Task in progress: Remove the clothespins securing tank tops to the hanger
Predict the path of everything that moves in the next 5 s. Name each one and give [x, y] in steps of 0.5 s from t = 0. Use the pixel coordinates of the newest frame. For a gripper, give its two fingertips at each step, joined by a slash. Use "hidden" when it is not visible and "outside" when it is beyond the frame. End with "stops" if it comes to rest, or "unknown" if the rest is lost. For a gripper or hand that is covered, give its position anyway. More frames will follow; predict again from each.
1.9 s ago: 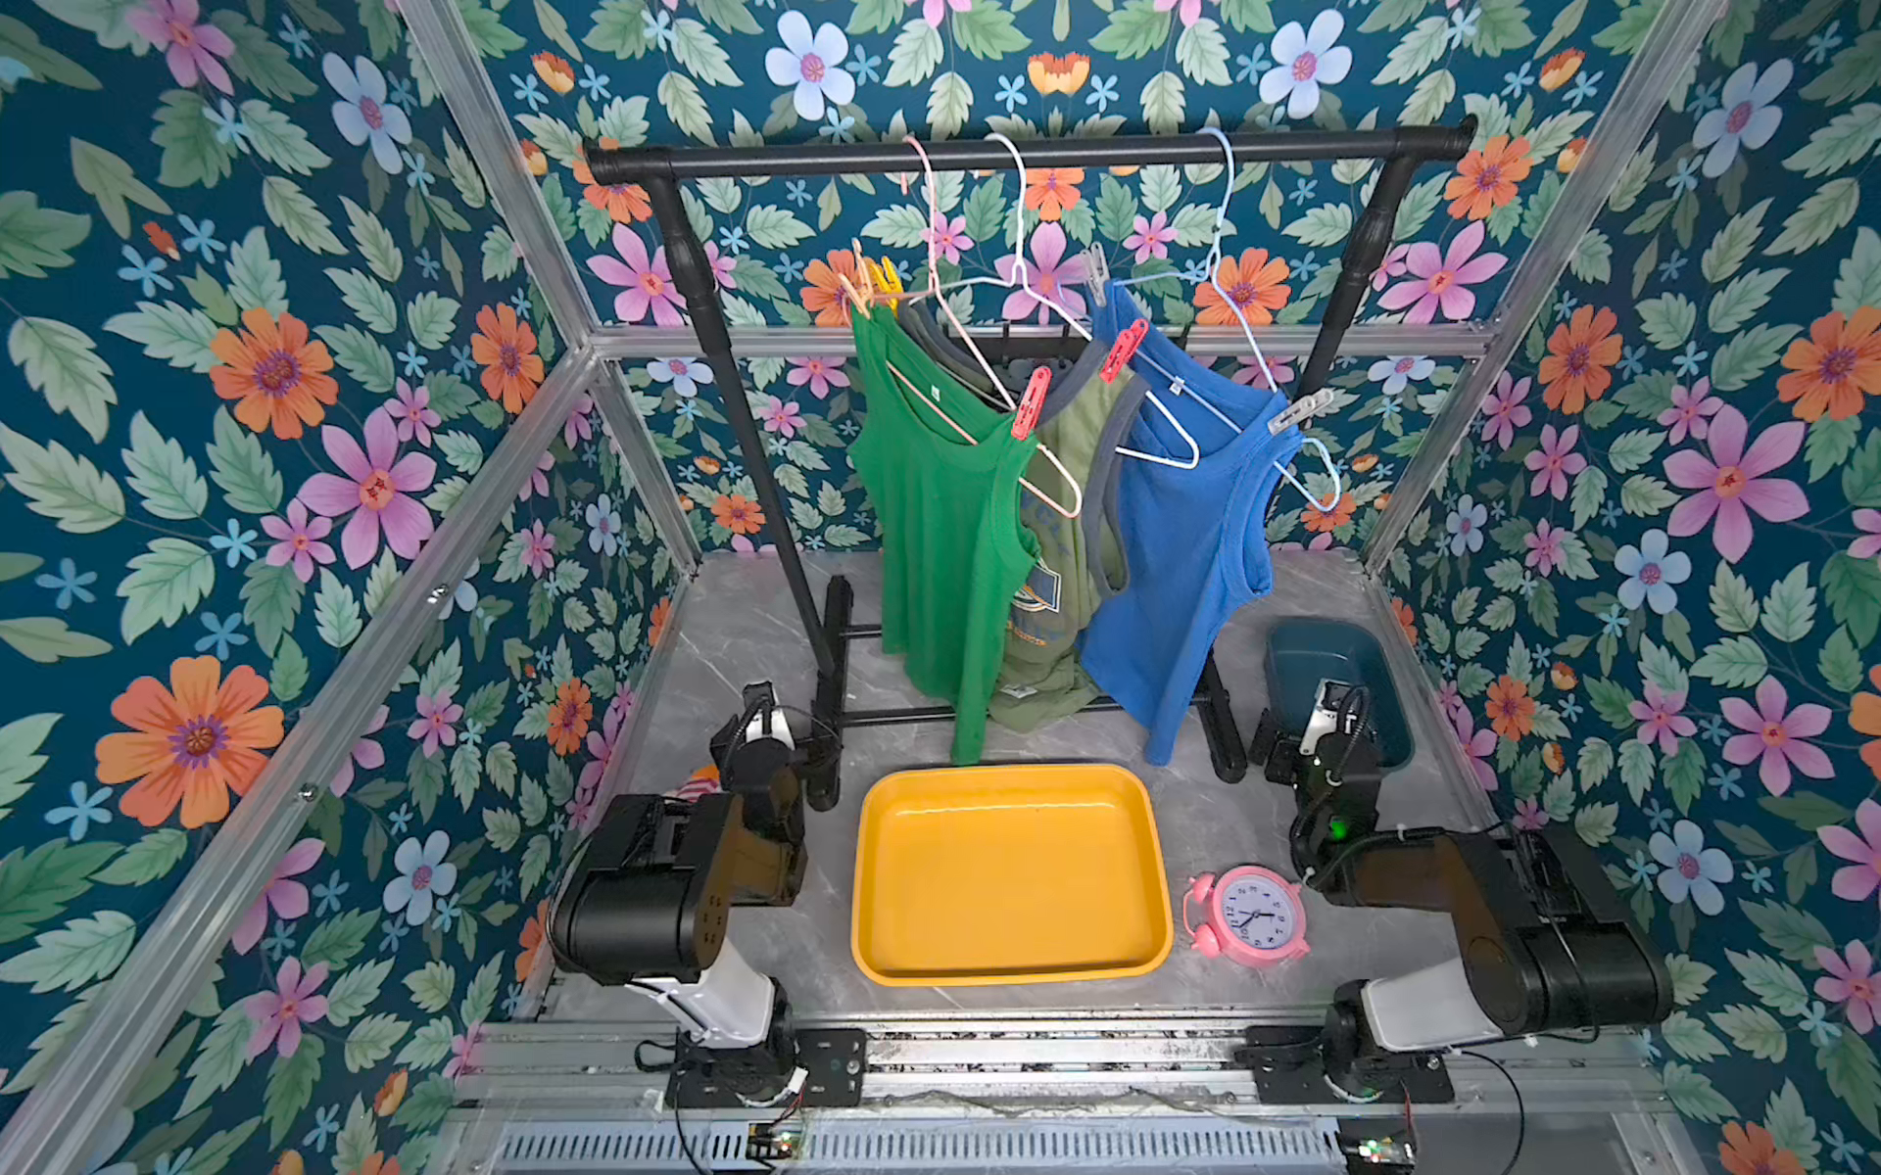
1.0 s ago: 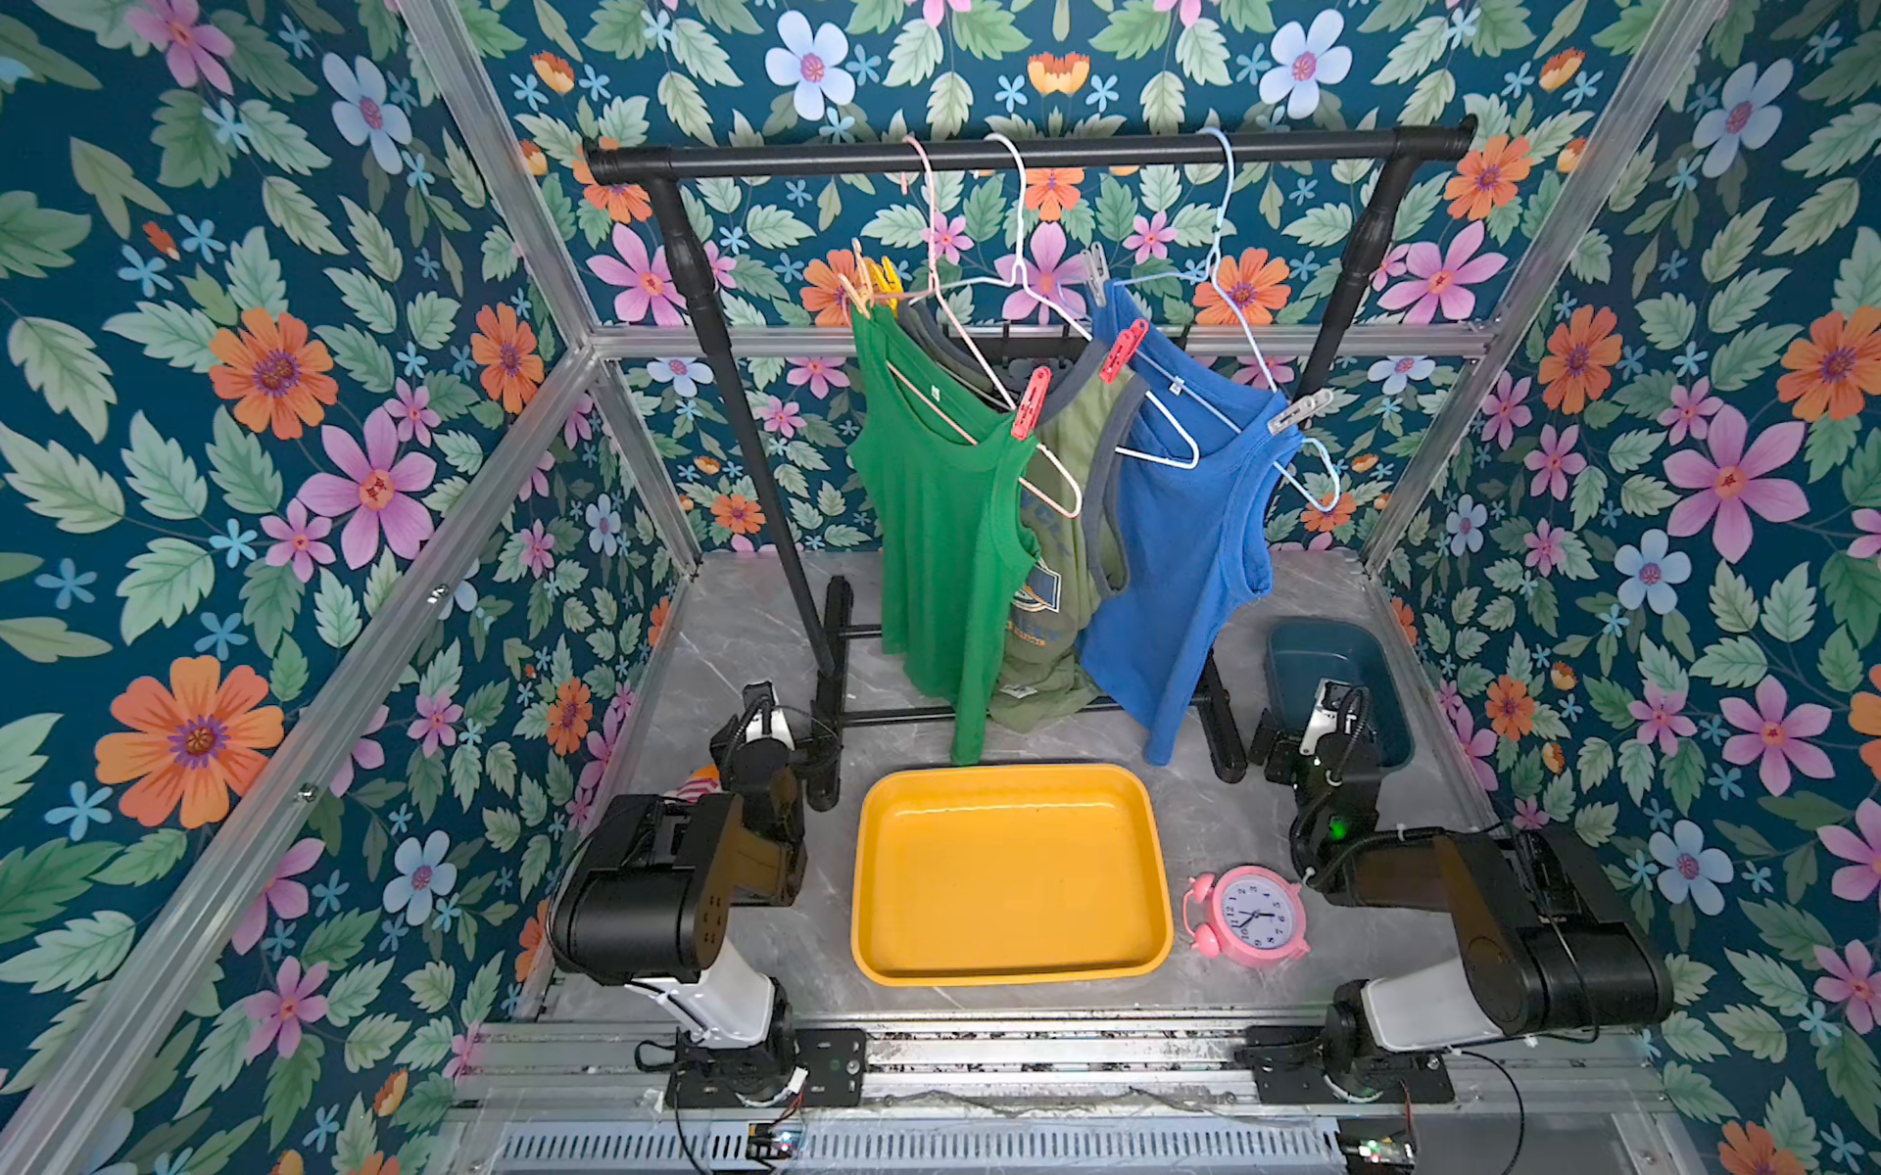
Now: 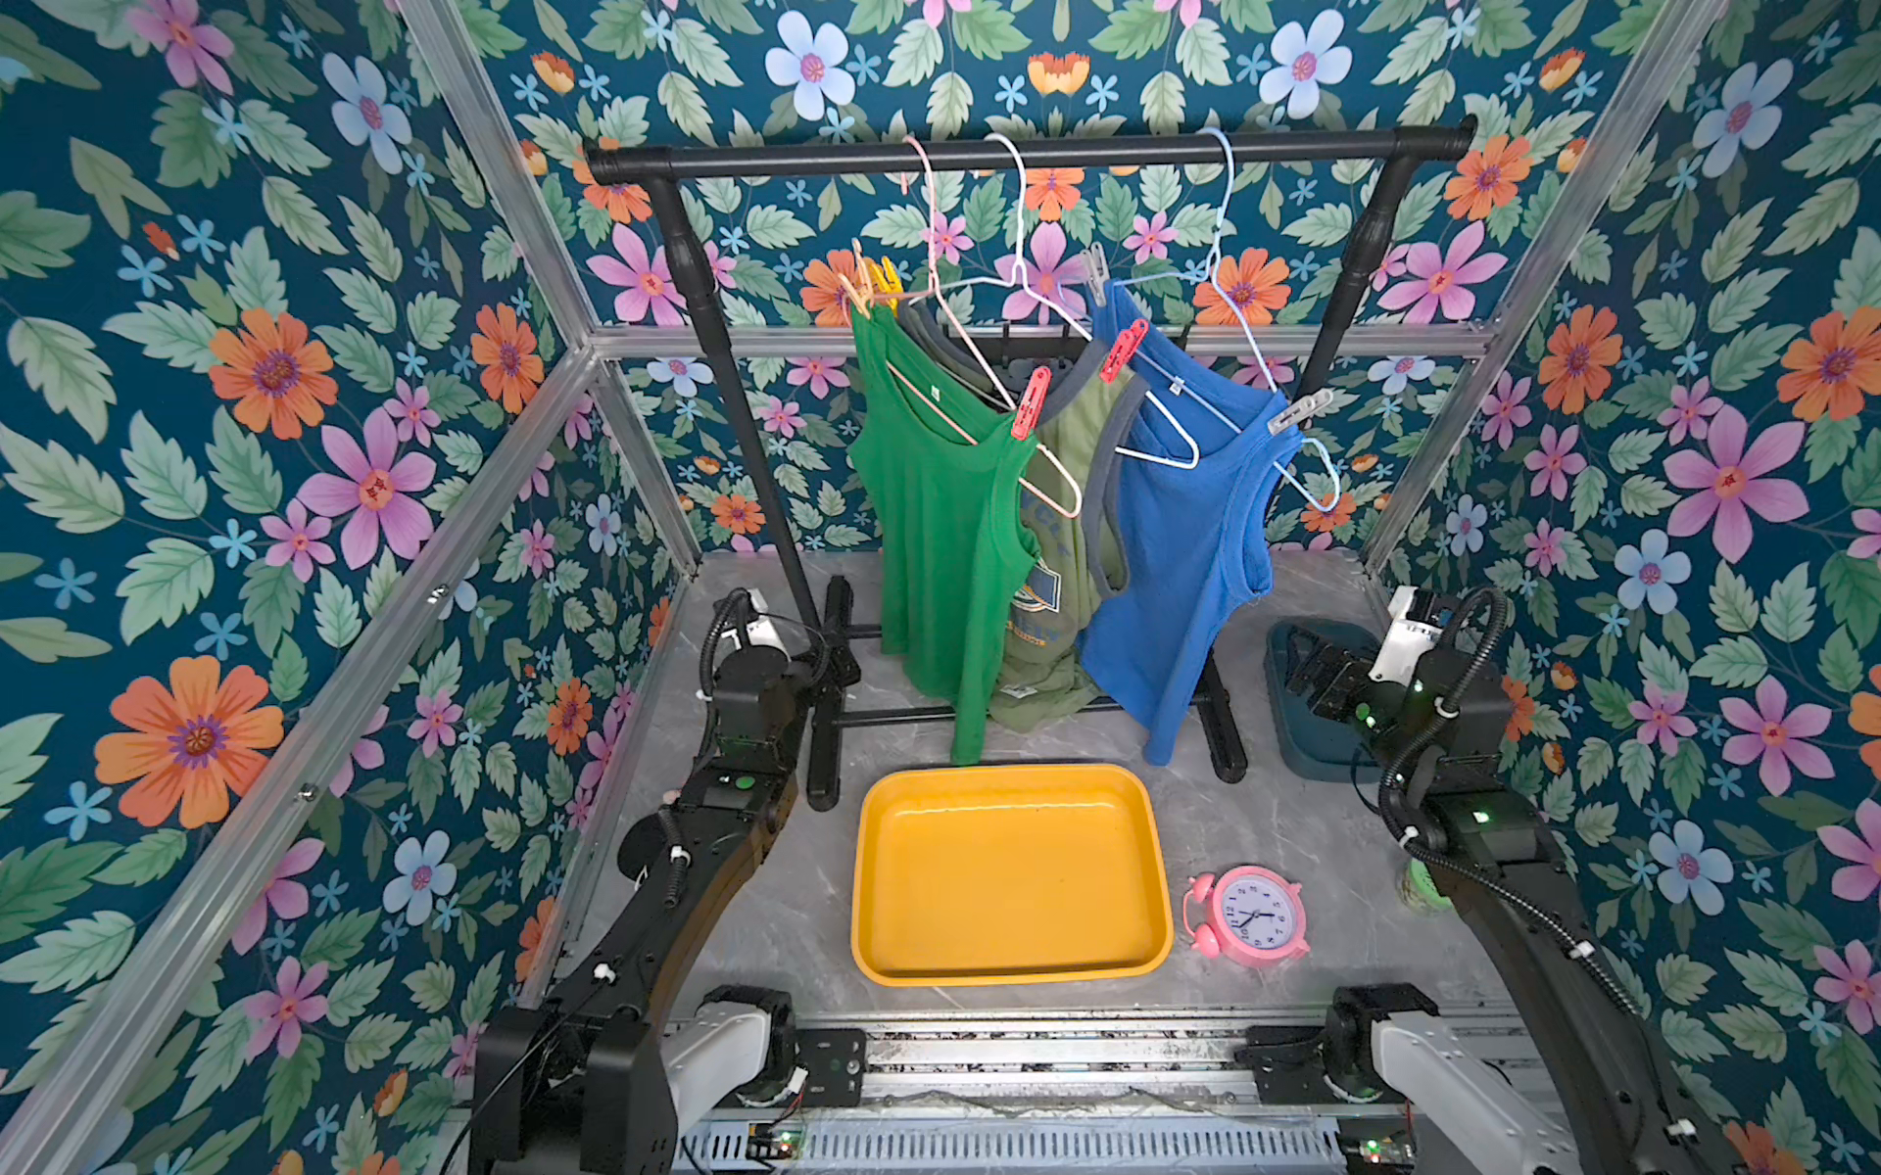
blue tank top: [1184, 520] [1184, 520] [1184, 520] [1184, 520] [1184, 520] [1184, 520] [1183, 520] [1184, 512] [1192, 492] [1216, 465] [1246, 471]
pale blue wire hanger: [1211, 352] [1211, 352] [1211, 352] [1211, 352] [1211, 352] [1211, 352] [1210, 351] [1208, 333] [1207, 300] [1244, 258] [1274, 257]
white clothespin: [1296, 411] [1296, 411] [1296, 411] [1296, 411] [1296, 411] [1296, 411] [1296, 410] [1304, 391] [1317, 356] [1363, 314] [1407, 317]
white clothespin: [1096, 273] [1096, 273] [1096, 273] [1096, 273] [1096, 273] [1096, 273] [1094, 273] [1086, 268] [1076, 252] [1120, 206] [1145, 206]
robot's left gripper: [761, 641]/[830, 616] [765, 631]/[836, 606] [815, 610]/[889, 600] [842, 618]/[916, 616] [857, 615]/[931, 617] [864, 622]/[937, 626] [863, 611]/[937, 616] [867, 608]/[941, 615] [867, 597]/[942, 607] [866, 597]/[942, 607] [872, 560]/[949, 576]
robot's right gripper: [1292, 628]/[1354, 649] [1280, 638]/[1321, 638] [1342, 425]/[1377, 428] [1315, 425]/[1356, 428] [1295, 458]/[1328, 459] [1294, 452]/[1314, 451] [1303, 453]/[1304, 453] [1304, 443]/[1305, 443] [1323, 396]/[1324, 395] [1366, 355]/[1367, 355] [1410, 367]/[1411, 367]

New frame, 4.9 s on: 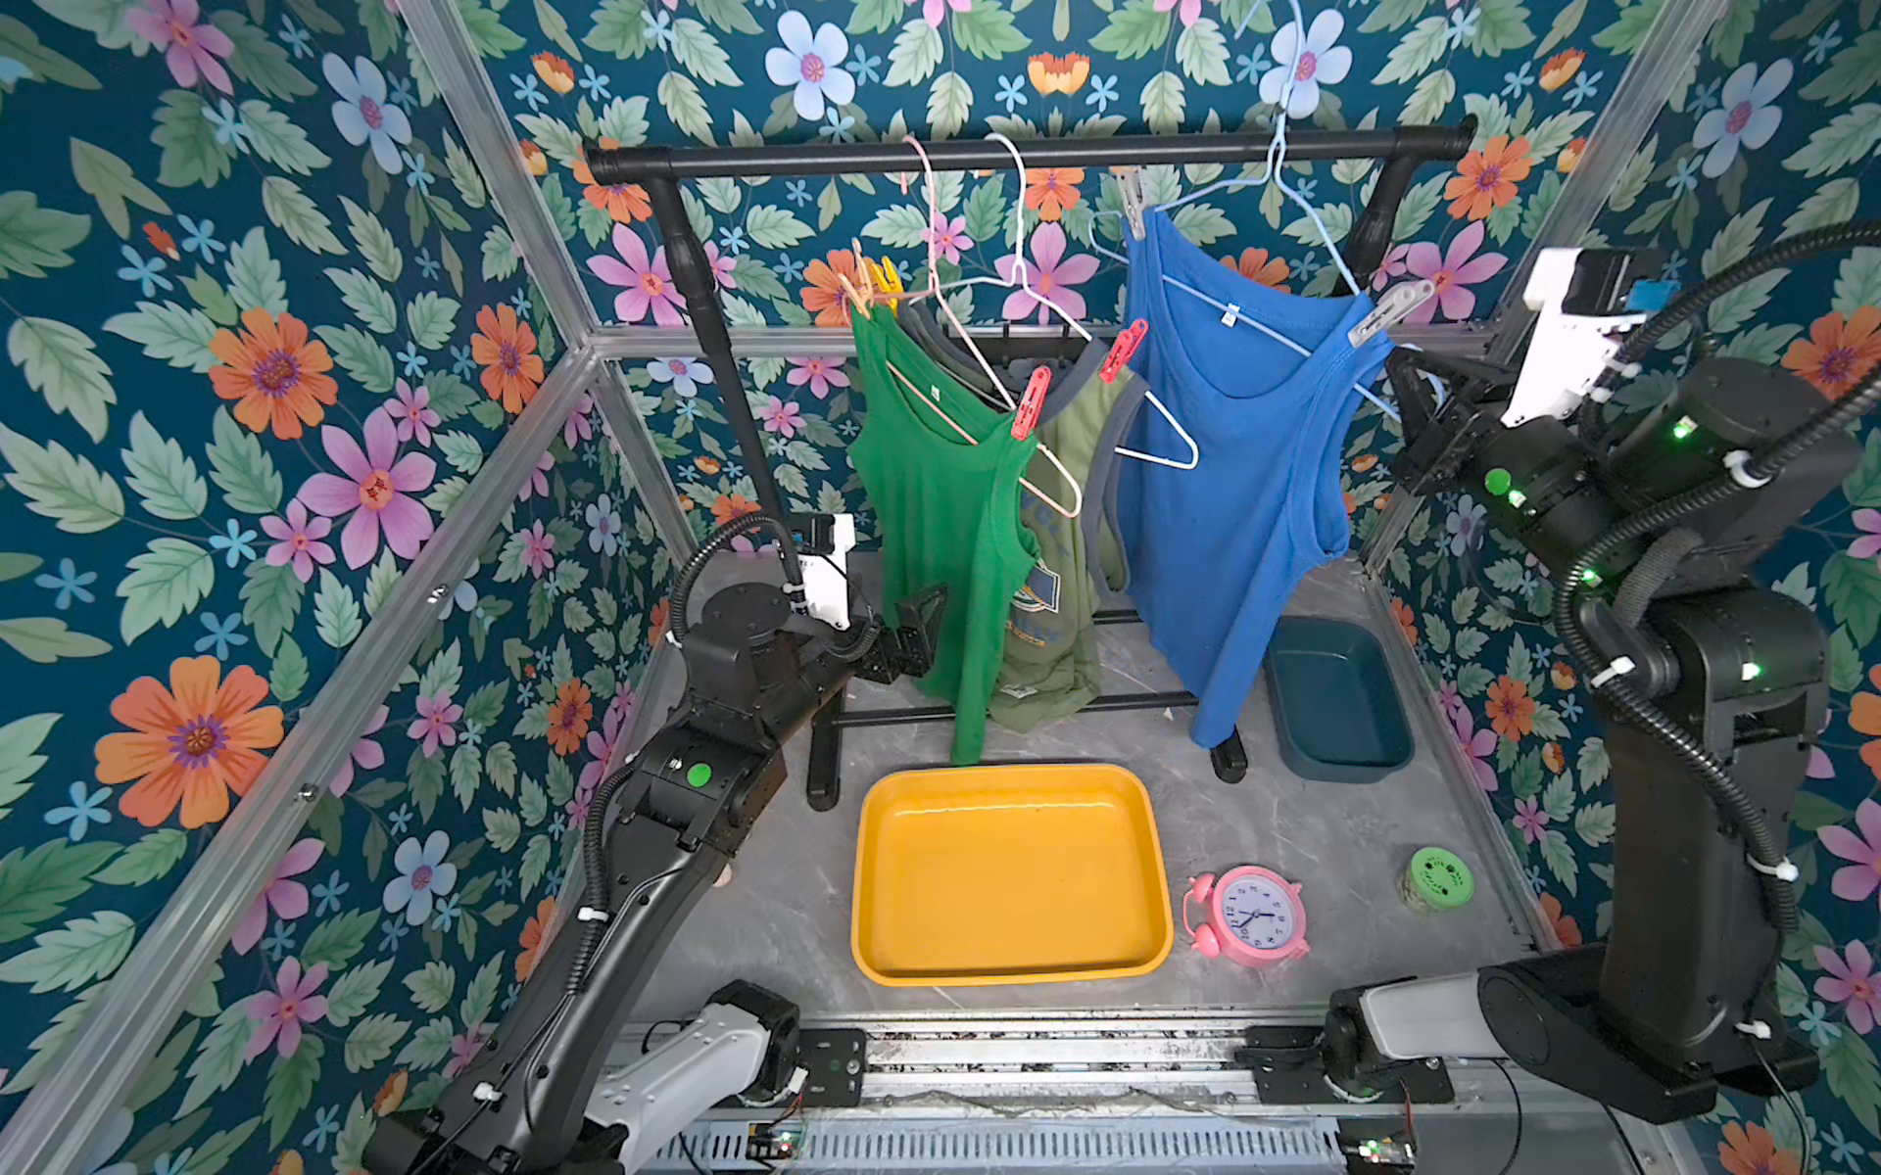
blue tank top: [1240, 461] [1261, 497] [1326, 545] [1392, 641] [1301, 729] [1157, 787] [1075, 718] [1041, 715] [1029, 737] [1017, 746] [1002, 759]
pale blue wire hanger: [1261, 250] [1309, 277] [1401, 323] [1470, 424] [1380, 535] [1198, 559] [1078, 550] [1035, 549] [1019, 562] [1005, 579] [977, 592]
white clothespin: [1390, 308] [1453, 340] [1565, 407] [1670, 546] [1634, 661] [1454, 617] [1324, 559] [1264, 542] [1242, 546] [1228, 546] [1199, 546]
white clothespin: [1134, 200] [1174, 223] [1250, 251] [1276, 330] [1128, 442] [948, 518] [851, 563] [825, 601] [812, 629] [794, 652] [767, 677]
robot's left gripper: [867, 572]/[945, 585] [881, 558]/[957, 575] [891, 559]/[966, 577] [890, 535]/[967, 556] [775, 515]/[871, 524] [630, 526]/[748, 549] [673, 495]/[785, 547] [812, 451]/[903, 510] [875, 444]/[945, 529] [916, 428]/[974, 503] [908, 421]/[964, 505]
robot's right gripper: [1393, 353]/[1394, 353] [1425, 390]/[1427, 389] [1559, 440]/[1561, 440] [1676, 598]/[1677, 597] [1631, 703]/[1632, 701] [1481, 673]/[1481, 672] [1347, 568]/[1347, 567] [1284, 567]/[1283, 566] [1266, 573]/[1266, 572] [1258, 572]/[1258, 571] [1239, 557]/[1238, 557]

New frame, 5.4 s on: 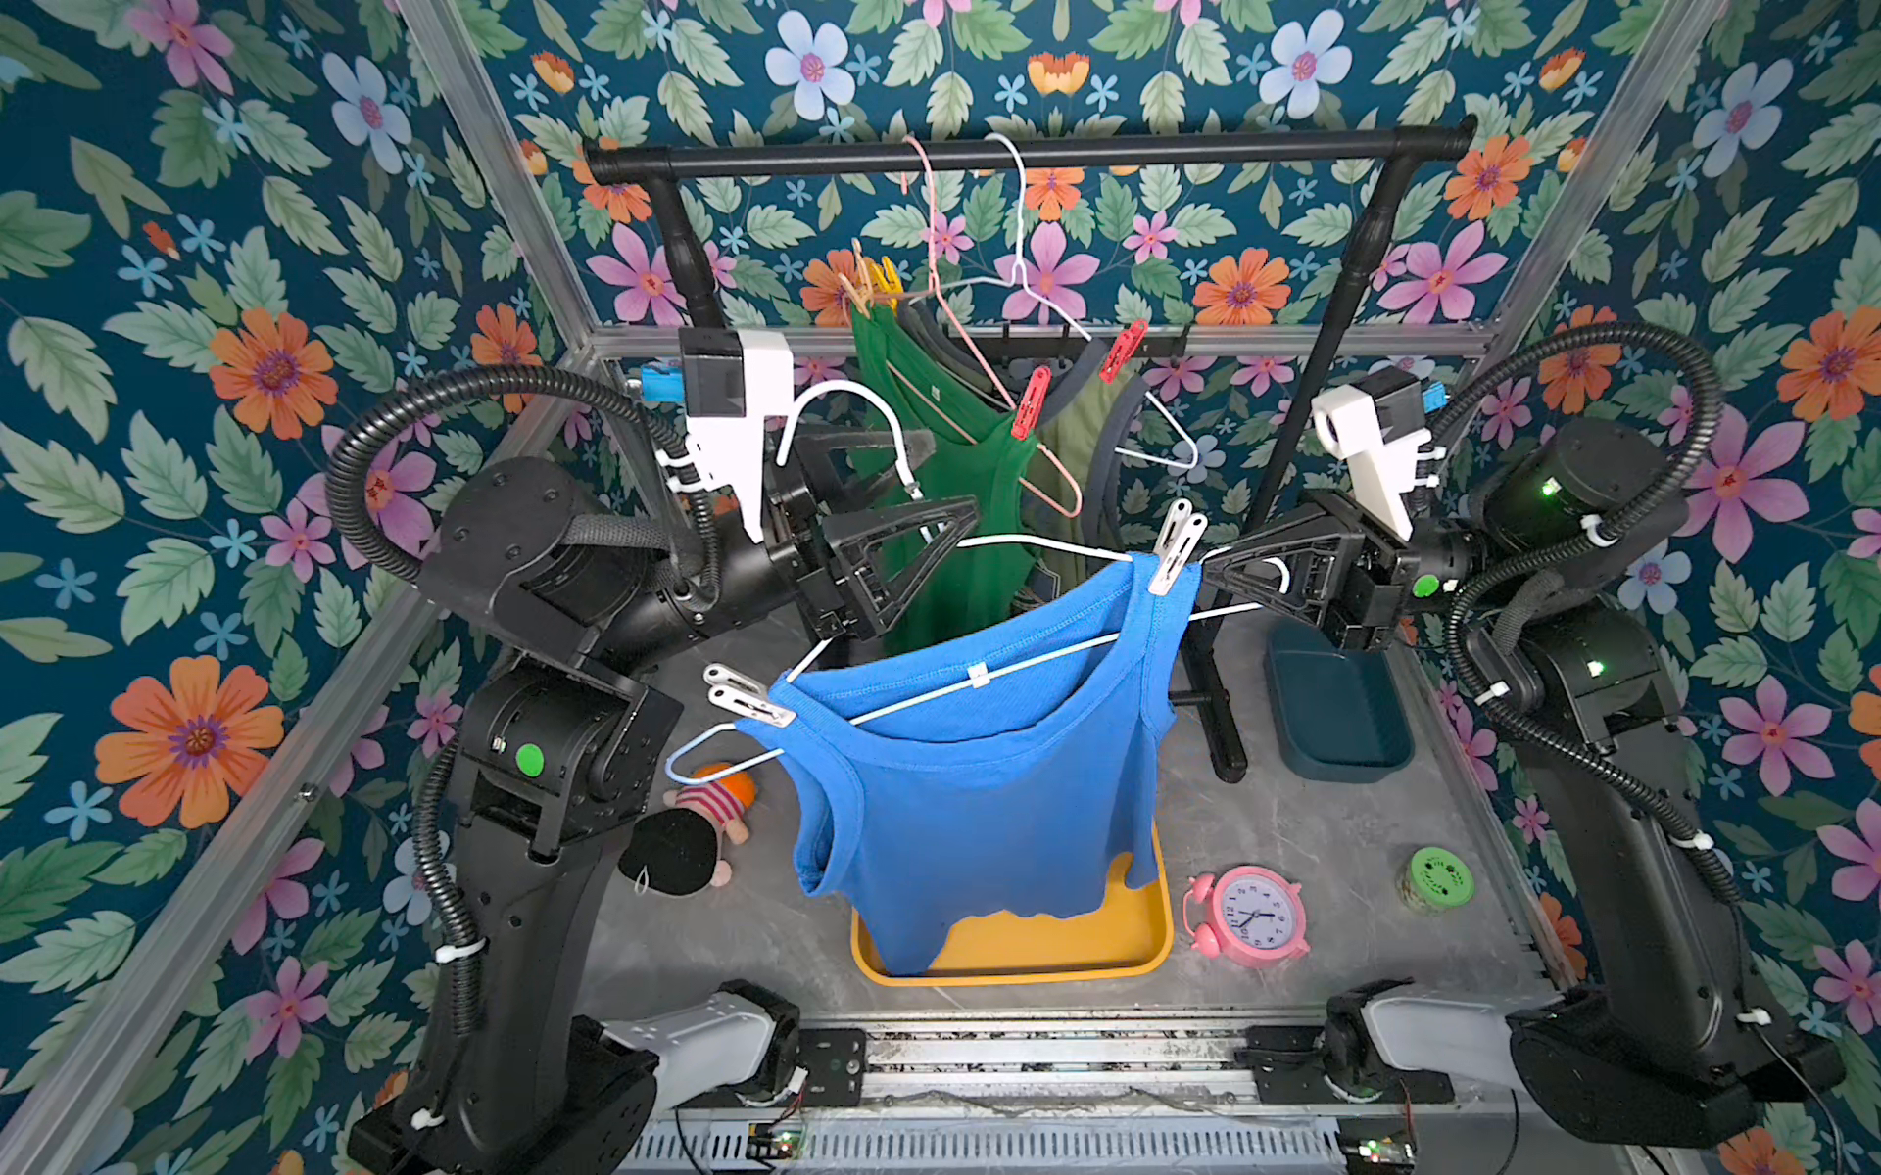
blue tank top: [991, 770] [980, 762] [969, 754] [948, 780] [958, 786] [968, 789] stops
white clothespin: [1176, 546] [1165, 546] [1154, 546] [1139, 590] [1154, 602] [1167, 605] [1167, 599] [1168, 599] [1170, 602] [1171, 596] [1181, 573]
white clothespin: [747, 696] [739, 691] [730, 686] [730, 698] [752, 680] [770, 665] stops
robot's left gripper: [926, 439]/[966, 510] [942, 482]/[947, 494] [937, 495]/[938, 499] [942, 530]/[943, 534] [973, 529]/[974, 532] [983, 525]/[984, 528] stops
robot's right gripper: [1206, 567]/[1205, 566] [1194, 554]/[1194, 553] [1192, 554]/[1187, 547] [1215, 561]/[1197, 520] [1203, 599]/[1172, 557] [1193, 589]/[1162, 553] [1182, 585]/[1156, 556] [1178, 579]/[1158, 558] [1174, 575]/[1164, 565] [1176, 568]/[1170, 562] [1185, 546]/[1181, 541]

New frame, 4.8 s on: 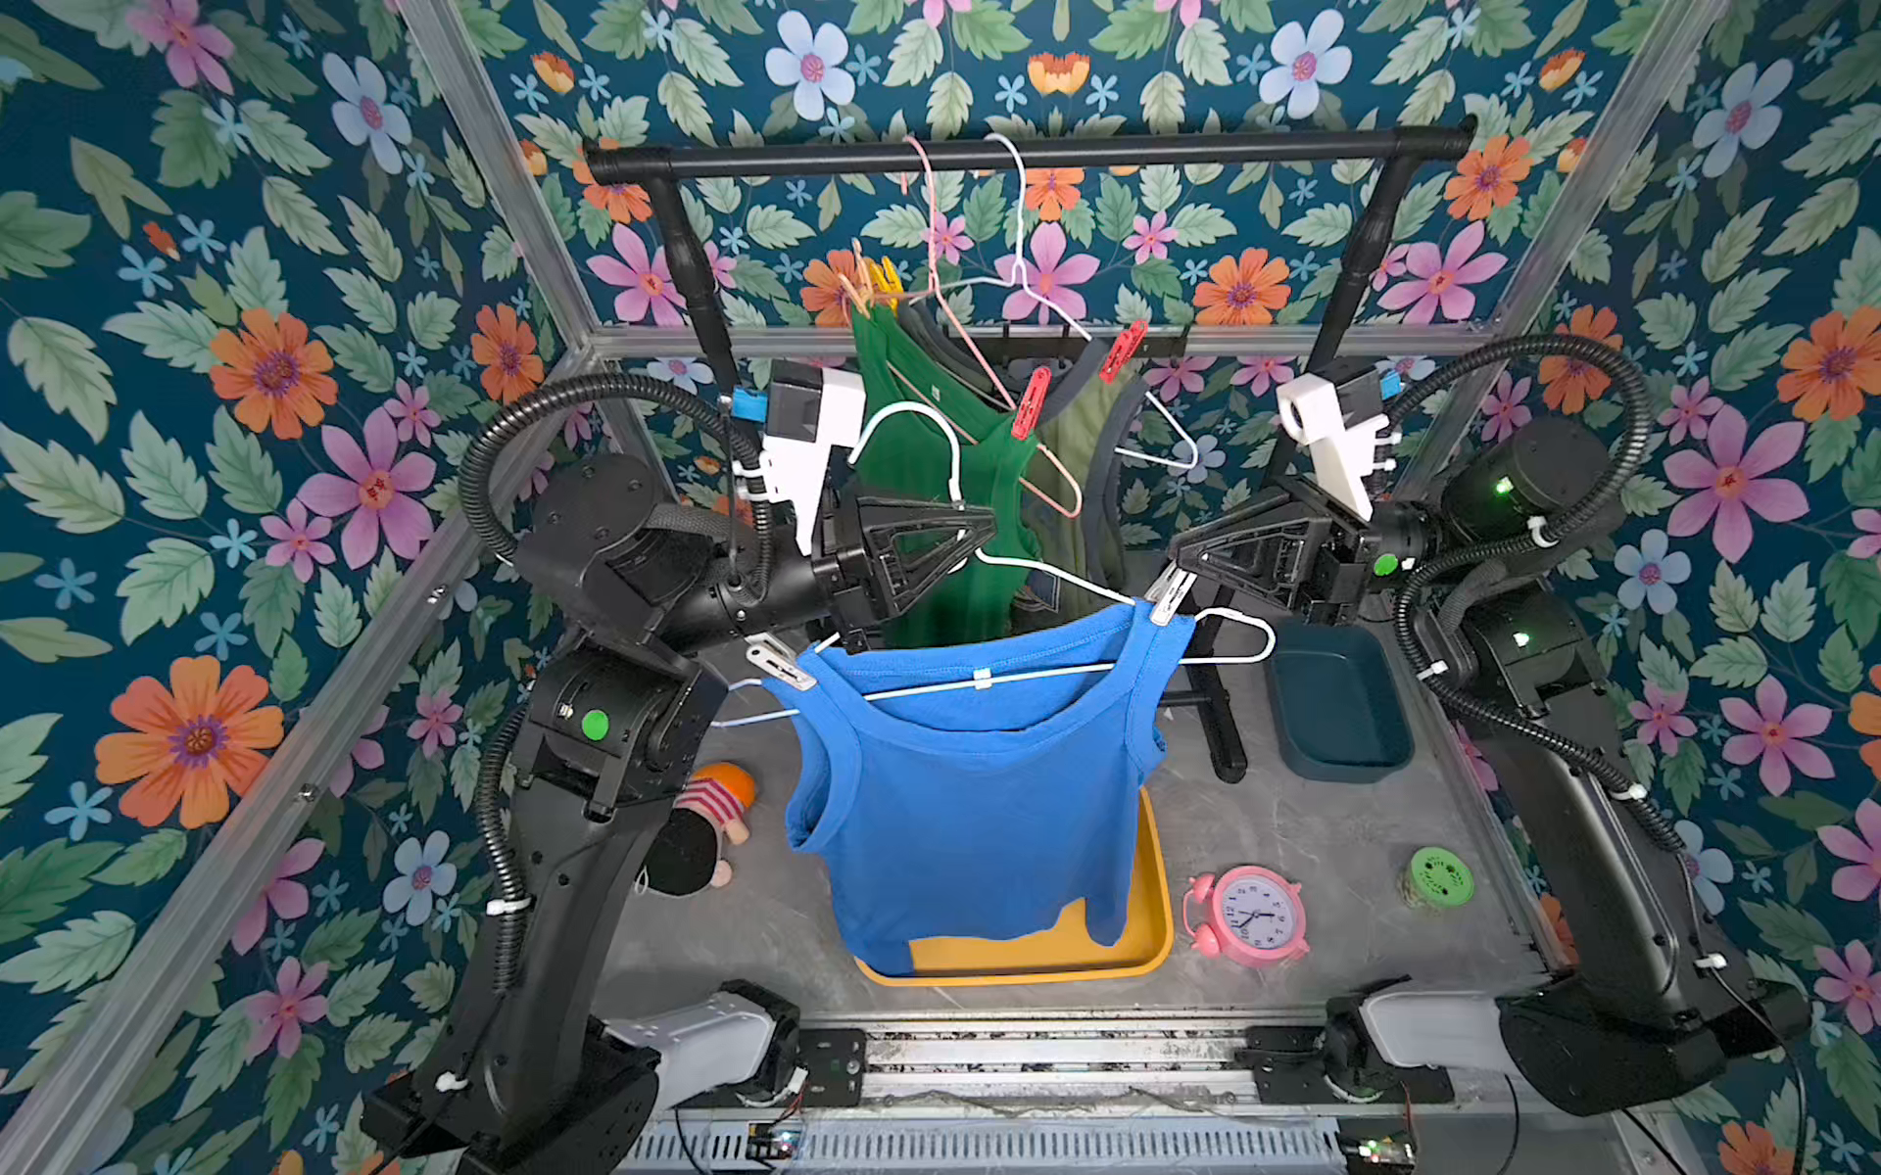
pale blue wire hanger: [979, 614] [970, 620] [964, 626] [965, 628] [965, 644] [969, 652] [976, 652] [989, 654] [998, 658] stops
white clothespin: [1173, 590] [1199, 538] [1296, 561] [1330, 641] [1340, 702] [1331, 719] stops
white clothespin: [779, 661] [776, 673] [776, 676] [789, 684] [789, 700] [789, 700] [797, 693] [811, 680] [824, 671] stops
robot's left gripper: [987, 520]/[988, 523] [982, 528]/[983, 530] [980, 535]/[982, 538] [982, 538]/[984, 541] [980, 557]/[981, 560] [981, 579]/[982, 582] [990, 572]/[991, 574] [1016, 577]/[1016, 580] [1026, 584]/[1026, 587] stops
robot's right gripper: [1181, 555]/[1176, 550] [1210, 502]/[1207, 498] [1306, 532]/[1307, 533] [1348, 623]/[1351, 626] [1351, 682]/[1355, 685] [1324, 710]/[1340, 722] [1324, 689]/[1355, 713] [1312, 576]/[1334, 577] [1146, 618]/[1146, 594] [1047, 616]/[1055, 591] [999, 625]/[1004, 607]

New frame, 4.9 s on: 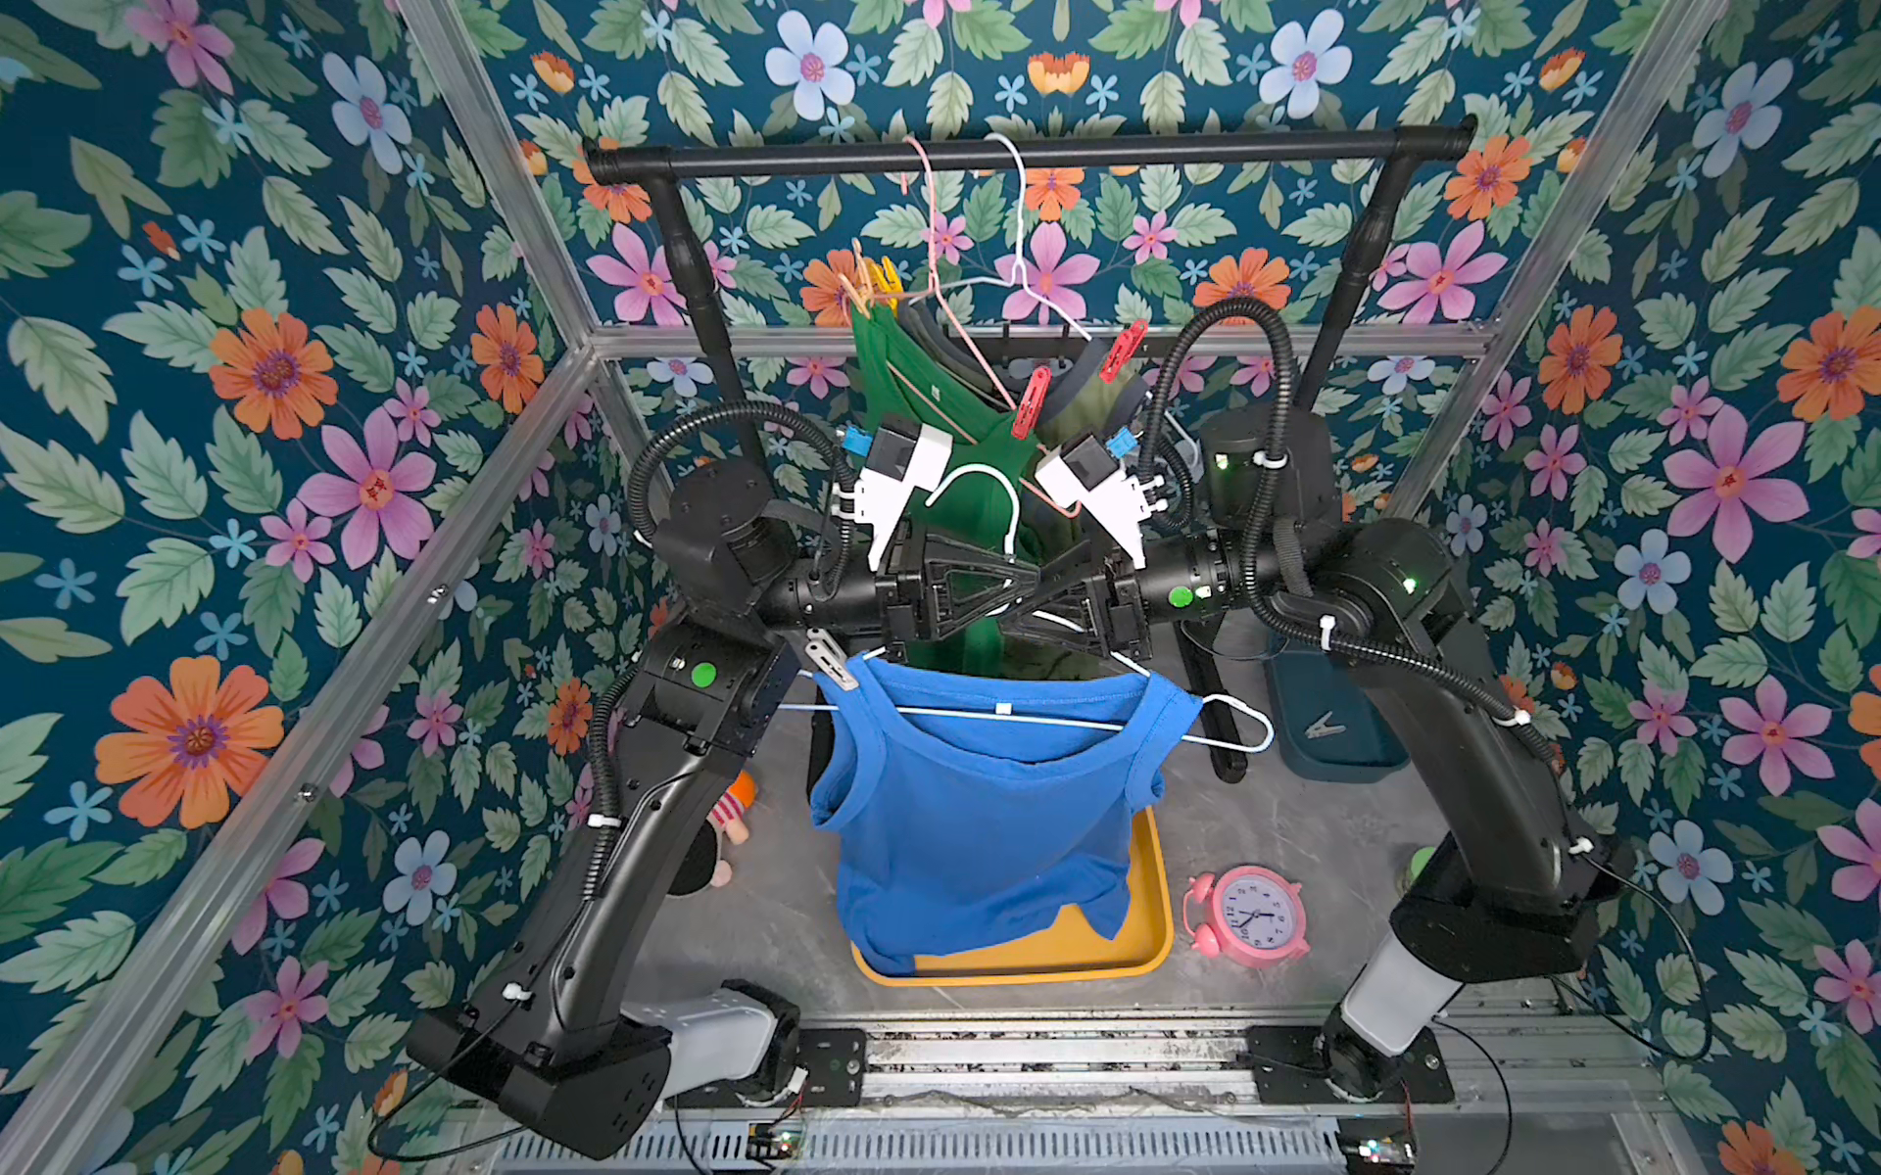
blue tank top: [993, 811] [993, 810] [993, 808] [1019, 807] [1046, 806] [1069, 804] [1066, 799] [1058, 794] [1052, 793] stops
pale blue wire hanger: [1005, 652] [1006, 649] [1002, 649] [1045, 654] [1092, 659] [1132, 663] [1132, 656] [1121, 647] [1110, 643] [1108, 643] [1088, 664]
white clothespin: [829, 658] [832, 654] [832, 650] [872, 651] [915, 653] [951, 653] [944, 638] [931, 633] [921, 635] stops
robot's left gripper: [1033, 578]/[1033, 580] [1033, 574]/[1033, 577] [1029, 568]/[1029, 580] [998, 553]/[1003, 608] [932, 544]/[961, 620] [925, 555]/[956, 631] [911, 583]/[930, 653] [916, 582]/[920, 659] [917, 599]/[919, 665] [919, 616]/[920, 639] [918, 625]/[918, 627]
robot's right gripper: [1002, 623]/[1007, 602] [1004, 624]/[1007, 612] [1003, 615]/[1004, 614] [1011, 620]/[1012, 619] [1073, 632]/[1073, 631] [1138, 639]/[1138, 639] [1139, 630]/[1139, 629] [1122, 617]/[1122, 616] stops

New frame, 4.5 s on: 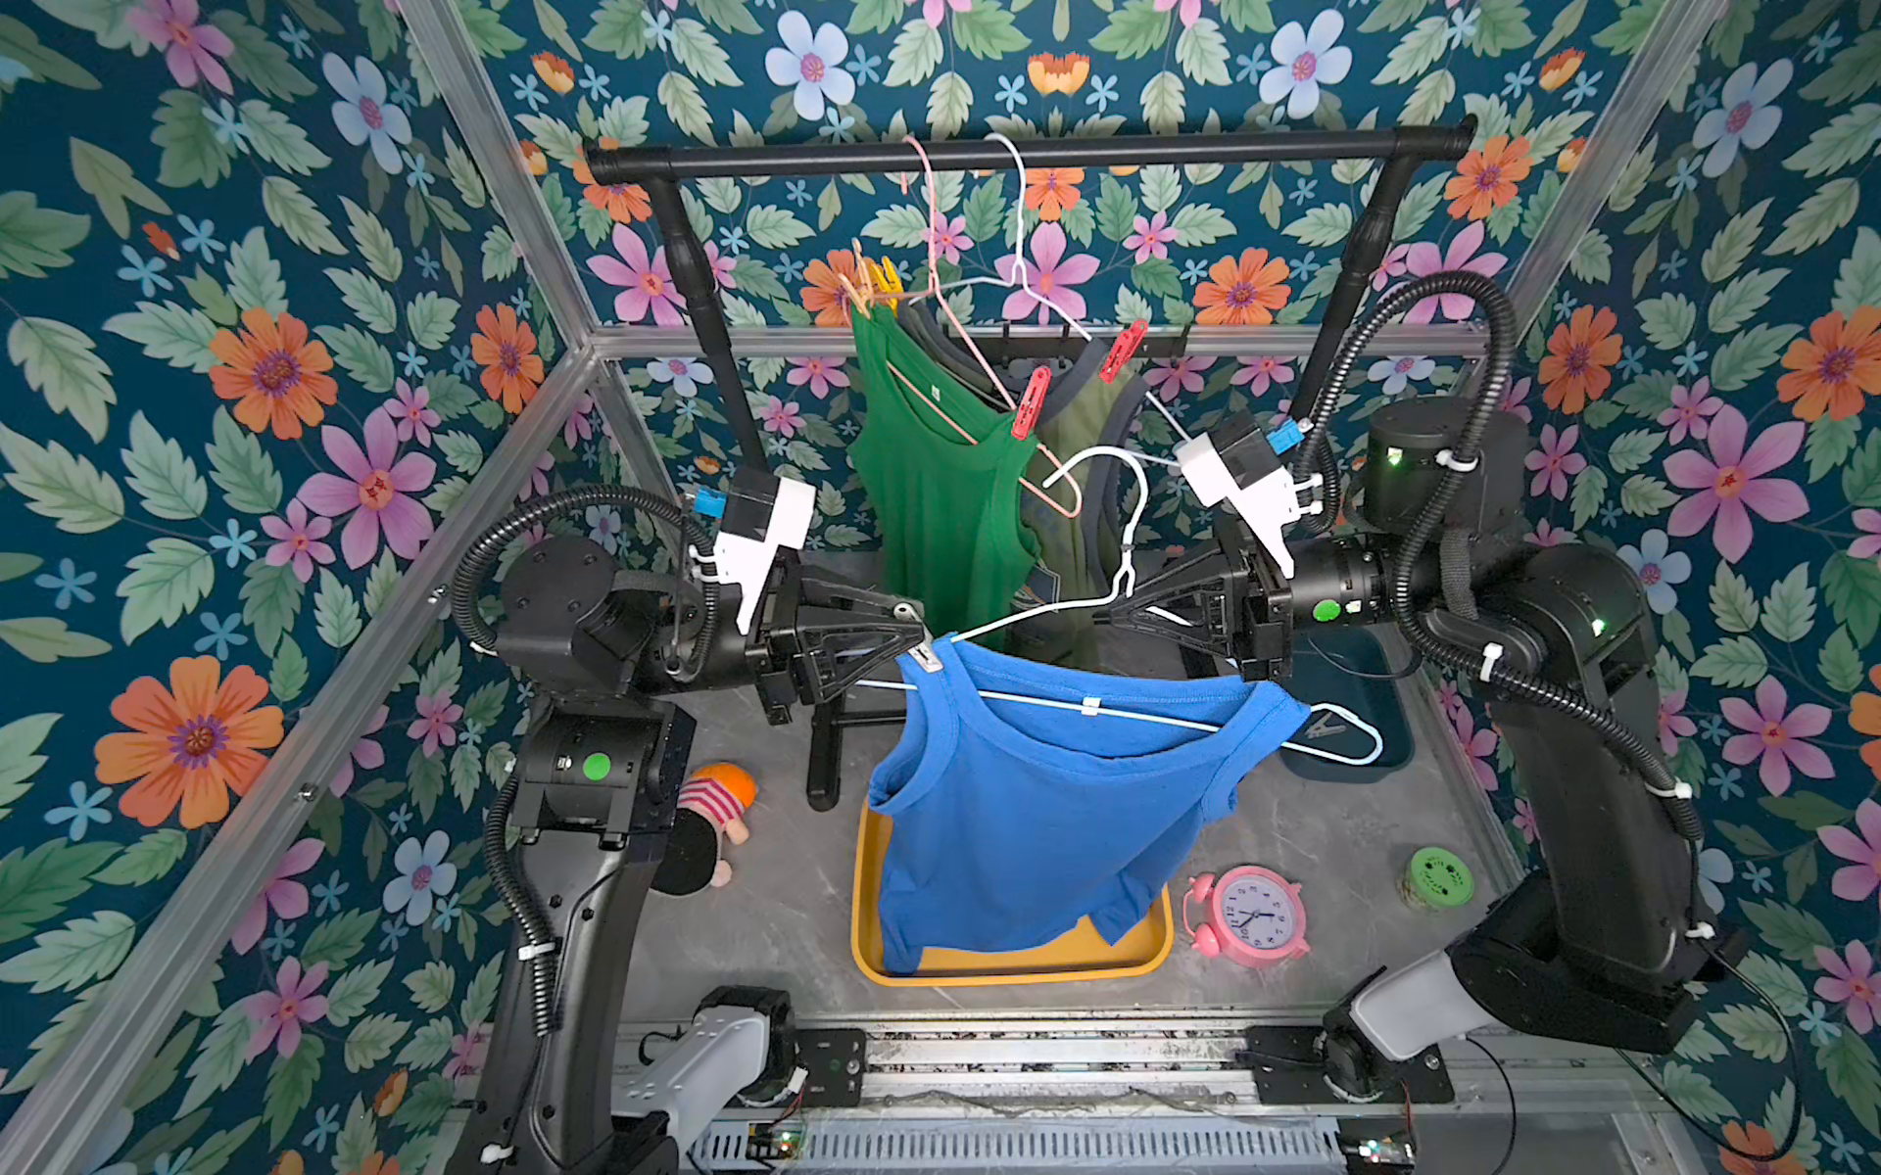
blue tank top: [1052, 793] [1047, 808] [1042, 822] [1036, 843] [1025, 877] stops
pale blue wire hanger: [1108, 643] [1086, 665] [1064, 687] [1042, 721] [1013, 791] [991, 818] stops
white clothespin: [917, 637] [912, 635] [907, 633] [905, 629] [915, 613] [919, 600] [927, 600] [939, 610] [952, 617] stops
robot's left gripper: [919, 616]/[919, 639] [918, 624]/[918, 627] [902, 605]/[903, 609] [889, 602]/[890, 607] [900, 590]/[900, 593] [903, 573]/[903, 577] [905, 567]/[905, 570] [917, 572]/[918, 575] [940, 591]/[940, 594] stops
robot's right gripper: [1111, 613]/[1111, 612] [1110, 612]/[1110, 611] [1085, 615]/[1085, 614] [1037, 691]/[1037, 690] [997, 760]/[998, 760] [990, 785]/[1001, 777] [1029, 748]/[1047, 731] [1046, 701]/[1053, 653] [956, 651]/[958, 598] [932, 656]/[936, 614] [940, 648]/[941, 630]

